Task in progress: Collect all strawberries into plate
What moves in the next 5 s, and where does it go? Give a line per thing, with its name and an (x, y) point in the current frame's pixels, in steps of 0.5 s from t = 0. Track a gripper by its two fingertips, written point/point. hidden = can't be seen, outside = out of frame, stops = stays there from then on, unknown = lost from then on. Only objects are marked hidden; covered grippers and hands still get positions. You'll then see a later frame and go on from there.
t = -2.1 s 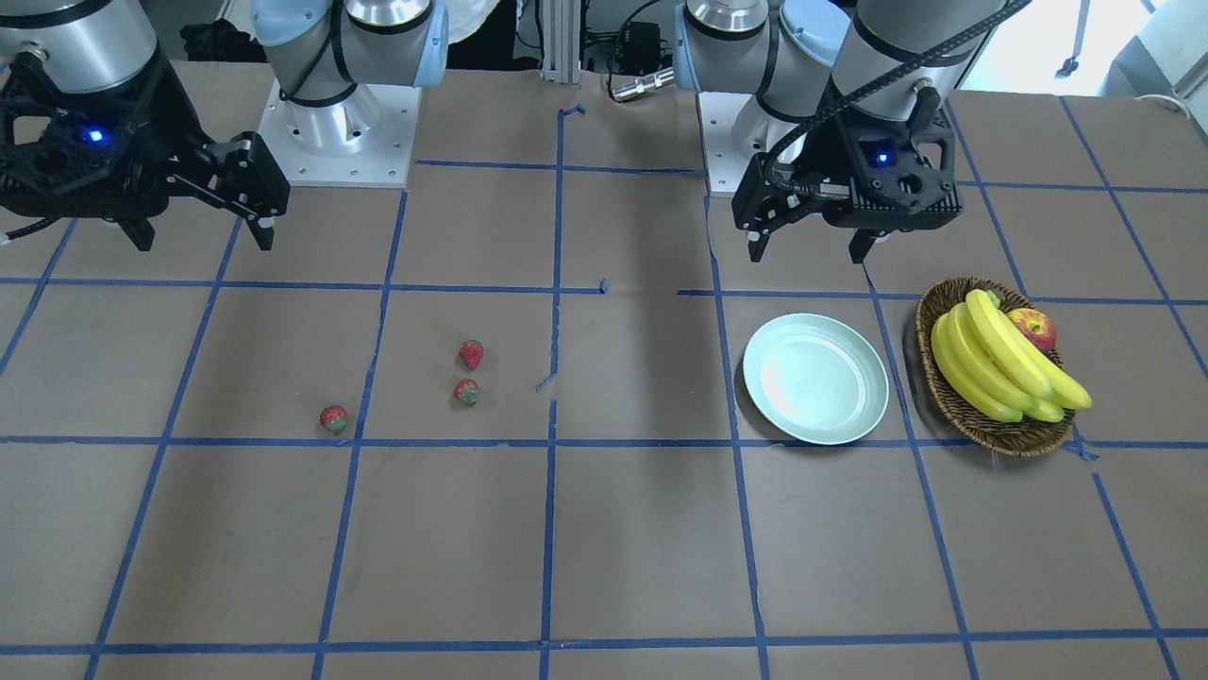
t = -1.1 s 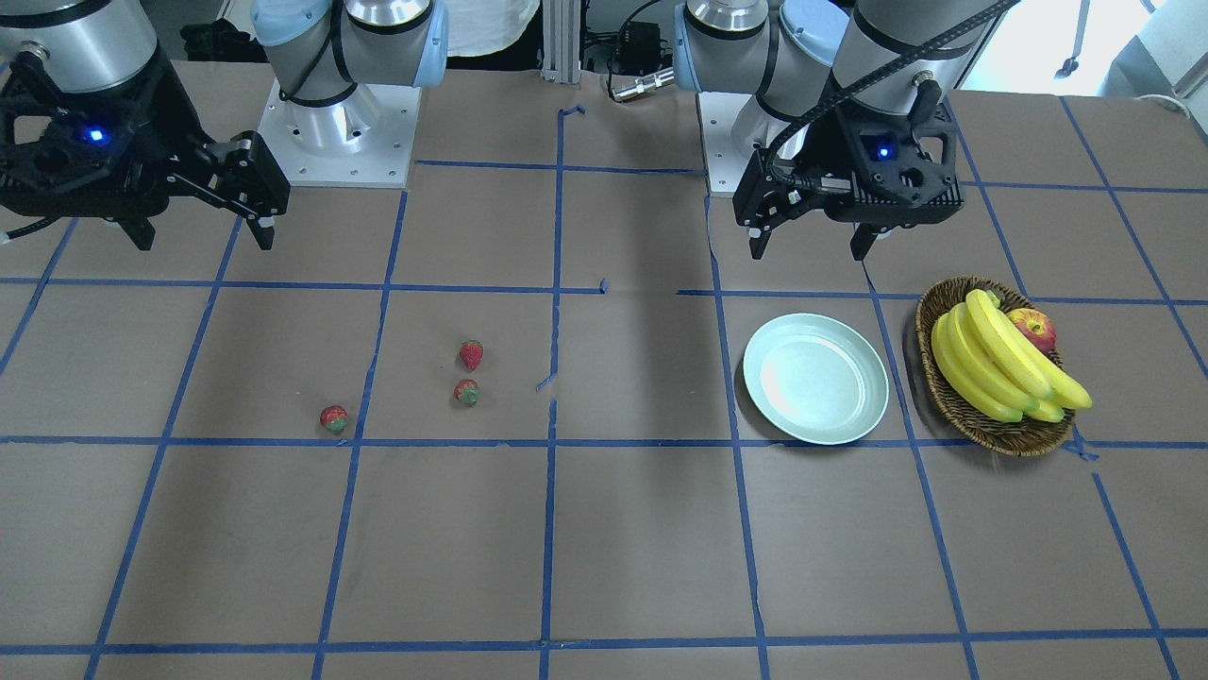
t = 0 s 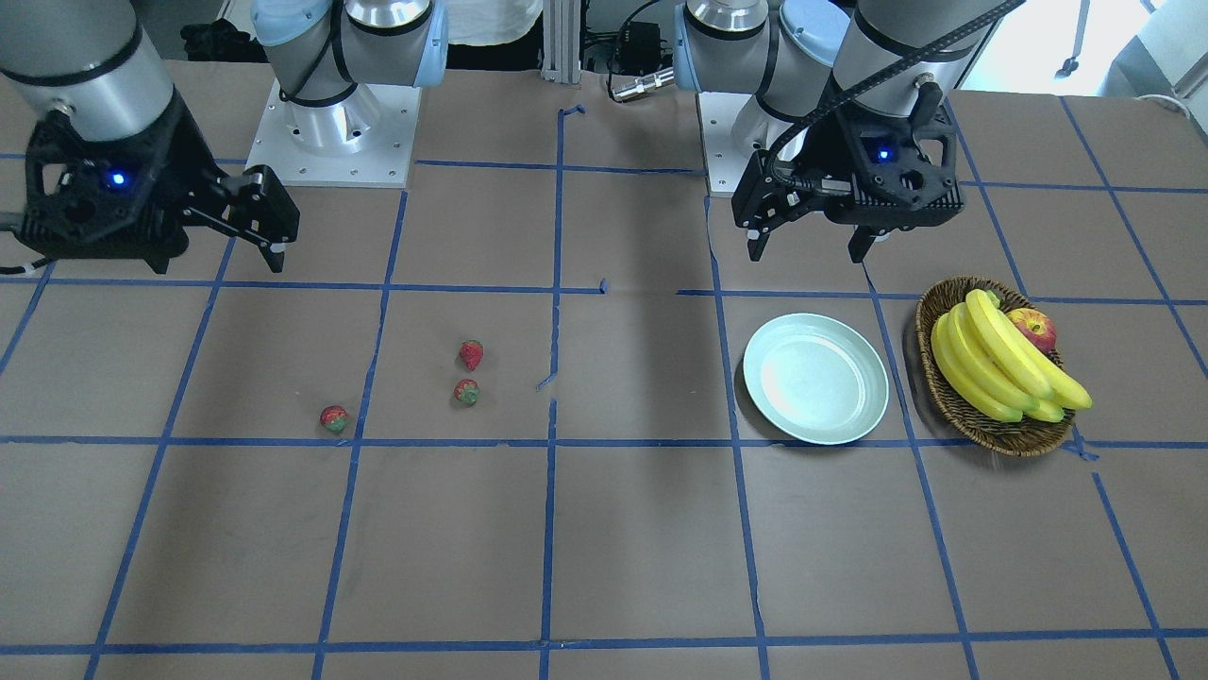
red strawberry: (334, 417) (334, 417) (334, 417) (334, 417) (331, 425) hidden hidden hidden (623, 408) (627, 425) (627, 425)
robot's right gripper: (282, 279)/(178, 280) (332, 369)/(249, 371) (367, 399)/(296, 404) (368, 412)/(302, 418) (342, 427)/(315, 429) (374, 440)/(349, 440) (563, 380)/(539, 378) (625, 364)/(603, 362) (624, 373)/(563, 367) (503, 390)/(435, 384) (491, 396)/(426, 391)

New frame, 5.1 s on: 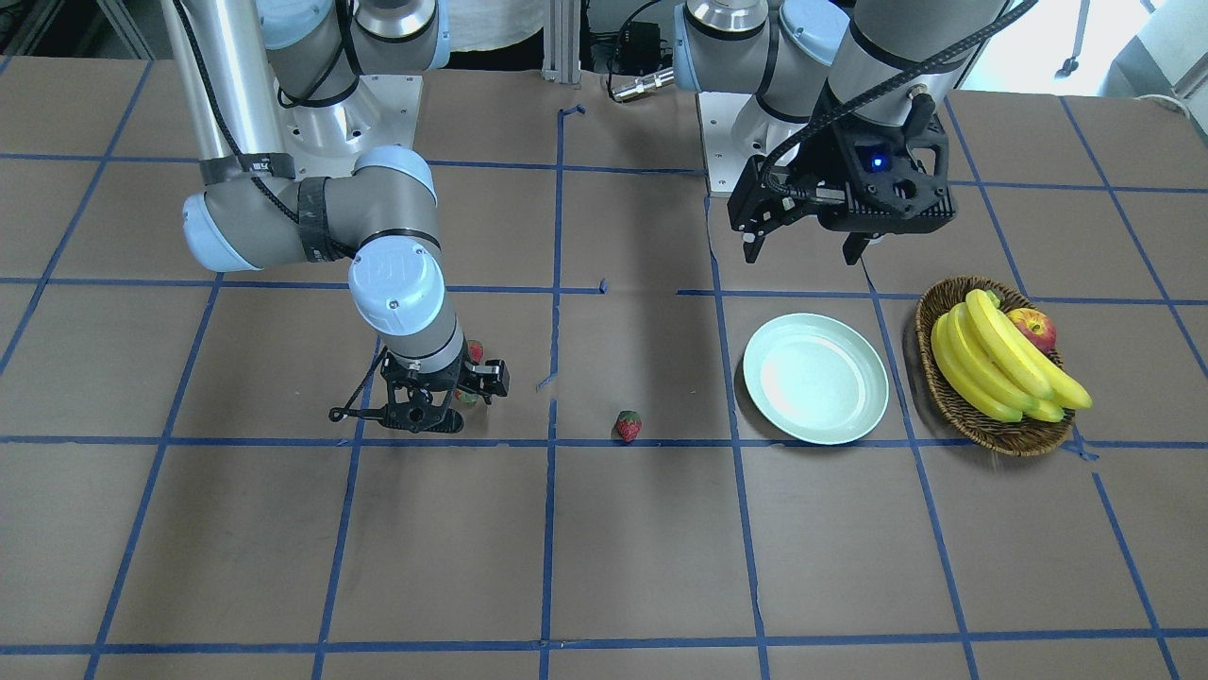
red strawberry: (466, 393) (465, 398) (464, 402) hidden (589, 399) stops
red strawberry: (470, 353) hidden hidden (470, 353) (470, 353) (470, 353) (470, 353) (470, 353) hidden hidden (647, 361)
robot's right gripper: (490, 396)/(427, 391) (478, 395)/(447, 393) (515, 407)/(491, 405) (611, 351)/(588, 348) (618, 346)/(564, 341) (528, 365)/(464, 361) (493, 359)/(435, 353) (482, 357)/(459, 355) (577, 348)/(555, 346) (630, 344)/(609, 340) (593, 369)/(534, 362)

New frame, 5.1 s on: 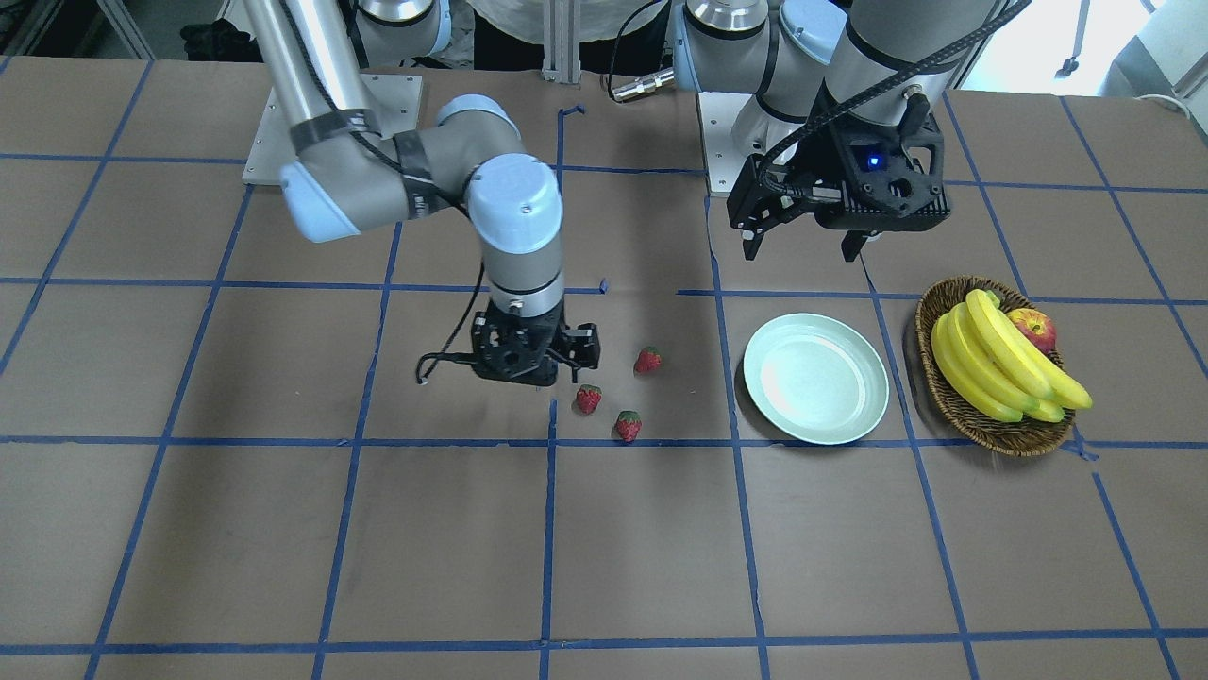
red strawberry: (647, 361) (645, 359) (644, 357) (644, 357) (644, 357) (644, 357) (644, 357) (649, 358) (691, 363) (731, 370) (769, 377)
robot's left gripper: (842, 254)/(753, 253) (842, 255)/(753, 255) (840, 260)/(751, 260) (823, 266)/(737, 266) (729, 313)/(653, 313) (688, 351)/(627, 349) (678, 360)/(625, 358) (661, 362)/(637, 362) (701, 361)/(680, 361) (806, 359)/(782, 357) (800, 363)/(753, 363)
robot's right gripper: (567, 376)/(501, 368) (403, 349)/(322, 348) (306, 289)/(205, 287) (284, 248)/(177, 245) stops

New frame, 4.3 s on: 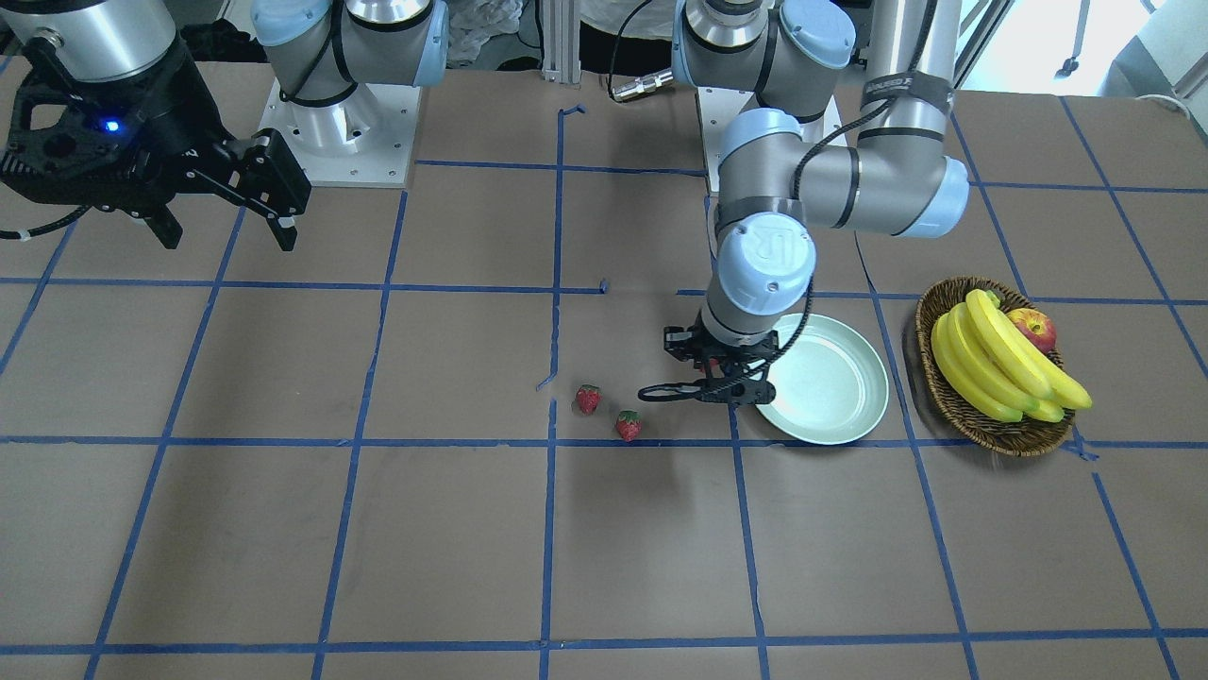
red strawberry: (713, 366) (751, 373) (789, 380) stops
robot's left gripper: (766, 361)/(744, 360) (811, 354)/(784, 352) (749, 385)/(692, 386) (677, 418)/(626, 421) (662, 429)/(611, 433) (645, 435)/(596, 439) (635, 436)/(609, 438) (723, 410)/(696, 409) (829, 367)/(803, 363) (855, 358)/(827, 353) (789, 367)/(724, 365)

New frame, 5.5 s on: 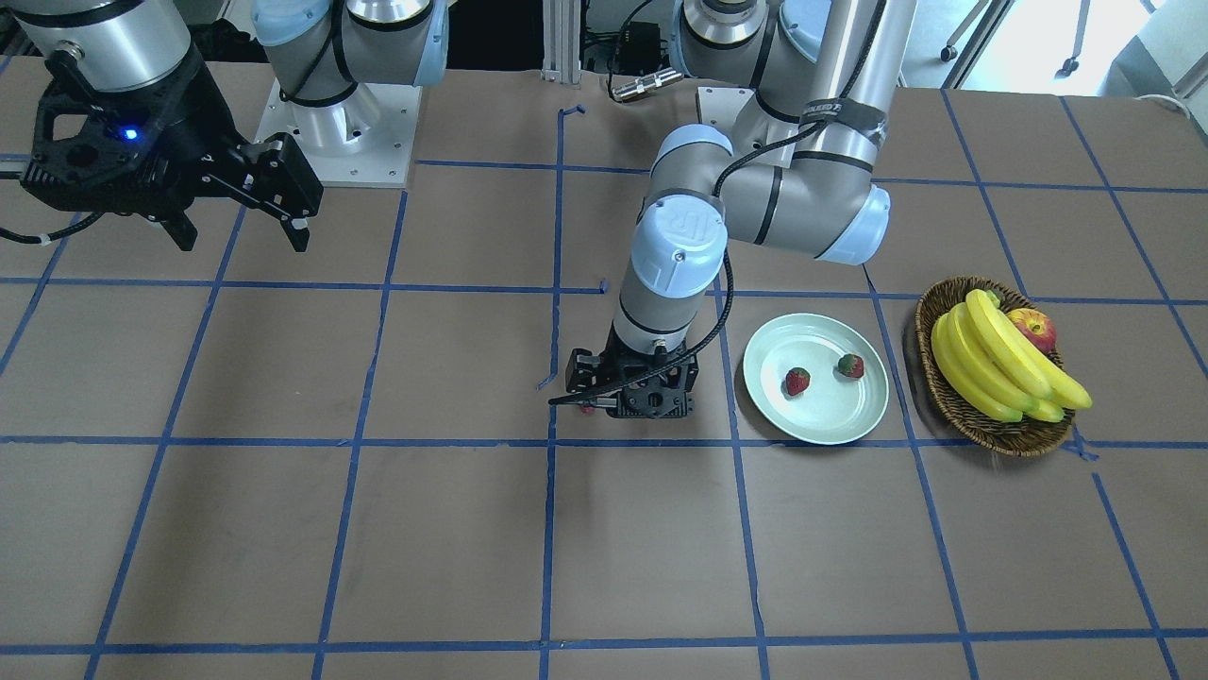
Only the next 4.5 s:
red strawberry: (589, 399) hidden hidden hidden (836, 370) (834, 364) (830, 354) (826, 344) stops
robot's left gripper: (657, 398)/(594, 398) (625, 403)/(568, 405) (600, 397)/(573, 398) (666, 403)/(642, 403) (810, 380)/(786, 378) (850, 366)/(821, 365) (863, 357)/(791, 361) (850, 299)/(761, 299) (853, 278)/(761, 278) (861, 281)/(766, 274)

